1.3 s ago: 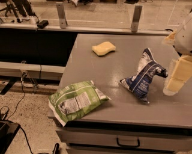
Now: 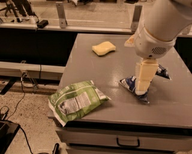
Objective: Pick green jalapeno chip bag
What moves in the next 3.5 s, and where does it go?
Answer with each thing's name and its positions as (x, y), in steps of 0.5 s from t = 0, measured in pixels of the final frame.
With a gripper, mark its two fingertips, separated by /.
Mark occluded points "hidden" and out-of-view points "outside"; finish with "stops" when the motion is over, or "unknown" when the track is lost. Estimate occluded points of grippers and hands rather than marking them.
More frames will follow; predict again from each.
green jalapeno chip bag: (76, 102) (76, 102) (76, 102) (76, 102) (76, 104) (75, 105) (76, 99) (78, 92)
robot gripper: (140, 93)/(126, 45) (125, 98)/(105, 54) (116, 103)/(93, 62) (109, 107)/(87, 71) (102, 109)/(85, 82) (96, 109)/(84, 92) (95, 99)/(87, 88) (96, 91)/(91, 82)

